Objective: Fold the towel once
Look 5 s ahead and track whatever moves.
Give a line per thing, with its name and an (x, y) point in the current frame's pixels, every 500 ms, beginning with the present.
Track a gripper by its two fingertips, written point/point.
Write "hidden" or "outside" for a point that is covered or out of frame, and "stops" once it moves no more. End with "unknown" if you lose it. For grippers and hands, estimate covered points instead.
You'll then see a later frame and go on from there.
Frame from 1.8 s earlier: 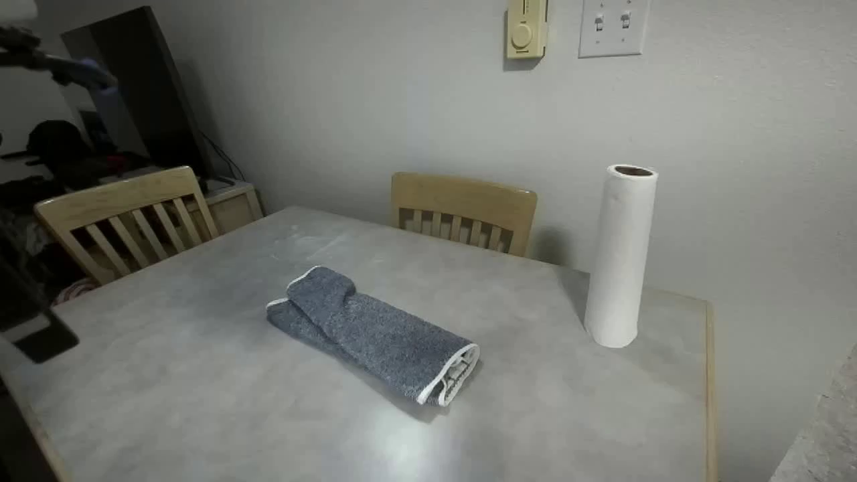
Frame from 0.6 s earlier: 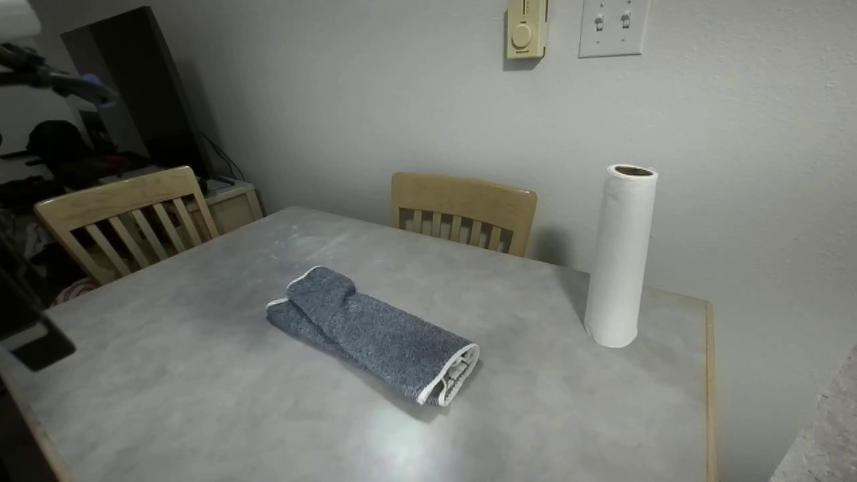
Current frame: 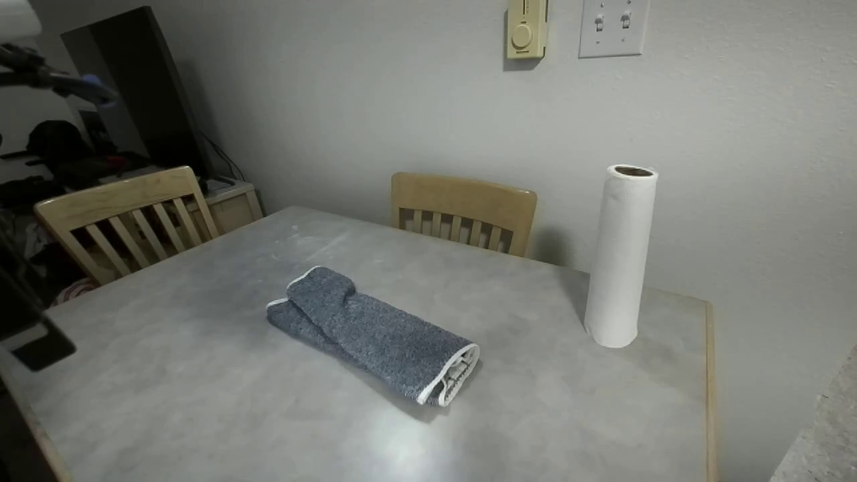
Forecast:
gripper: (53, 351)/(27, 292) (41, 340)/(27, 278) (48, 392)/(45, 315) (102, 394)/(84, 323) (252, 269)/(217, 246) (317, 232)/(276, 225) (322, 238)/(283, 228) (335, 238)/(298, 231) (329, 243)/(292, 237) (324, 250)/(286, 248) (312, 251)/(276, 249)

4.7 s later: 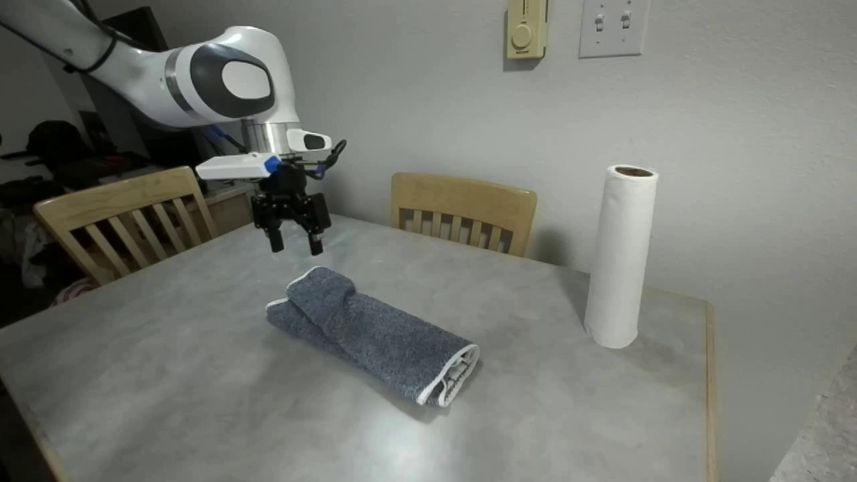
gripper: (317, 253)/(280, 251) (313, 250)/(276, 249) (312, 250)/(276, 249) (309, 251)/(272, 250) (303, 258)/(273, 255) (267, 258)/(252, 257) (276, 270)/(261, 271) (286, 275)/(270, 276) (286, 285)/(270, 286) (287, 293)/(271, 294) (289, 295)/(273, 299)

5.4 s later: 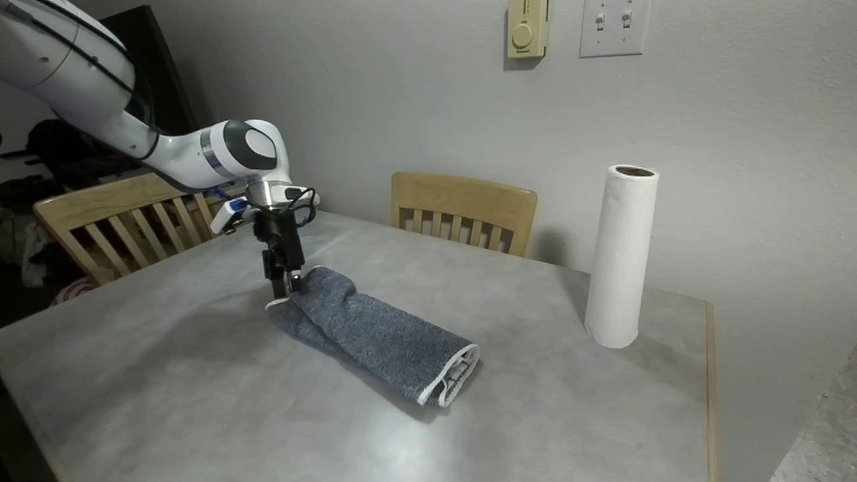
blue-gray towel with white trim: (374, 336) (374, 336) (374, 336) (373, 336) (373, 336) (372, 335) (368, 326) (365, 310) (361, 295) (359, 285) (358, 281)
gripper: (296, 292)/(281, 298) (303, 284)/(287, 289) (315, 290)/(299, 292) (315, 289)/(303, 289) (309, 293)/(306, 293) (309, 292)/(308, 292) (311, 281)/(309, 281) (312, 266)/(310, 266) (318, 239)/(315, 239) (317, 224)/(313, 225) (315, 231)/(312, 232)

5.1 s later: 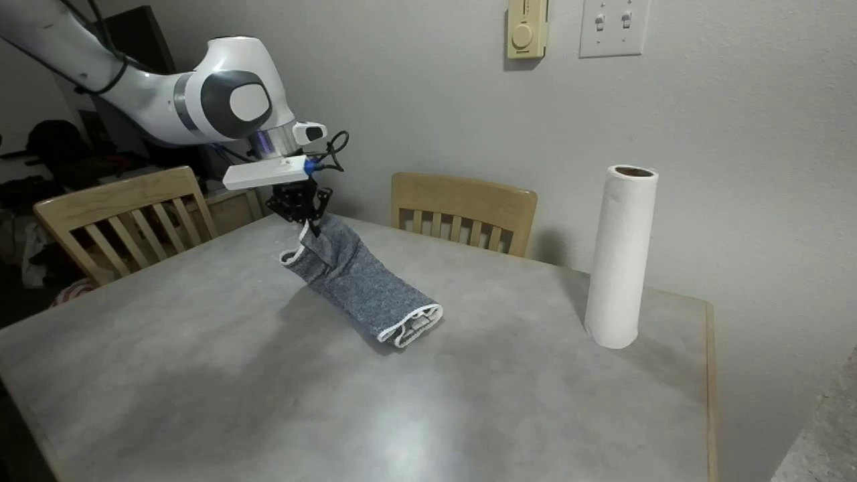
blue-gray towel with white trim: (358, 283) (363, 290) (372, 296) (388, 308) (403, 320) (418, 311) (433, 303) (438, 312) (445, 318) stops
gripper: (317, 234)/(313, 235) (322, 243)/(318, 243) (342, 251)/(337, 251) (371, 284)/(366, 285) (385, 281)/(380, 283) (400, 249)/(395, 252) (401, 243)/(396, 246) (414, 258)/(409, 260) (451, 263)/(447, 266) (453, 273)/(449, 276) (447, 282)/(444, 285)

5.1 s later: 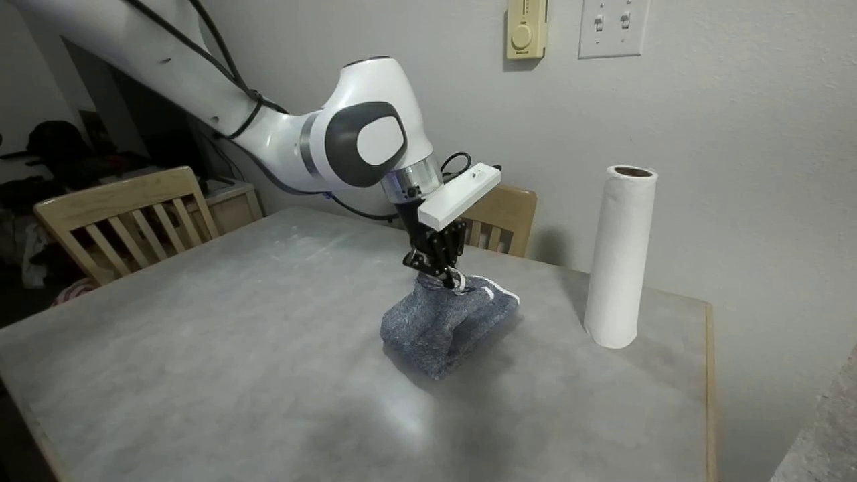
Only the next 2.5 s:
blue-gray towel with white trim: (445, 323) (464, 322) (467, 320) stops
gripper: (454, 283)/(451, 286) (480, 279)/(478, 282) (486, 280)/(470, 299) (501, 236)/(475, 271) (500, 201)/(462, 238) (419, 235)/(357, 260)

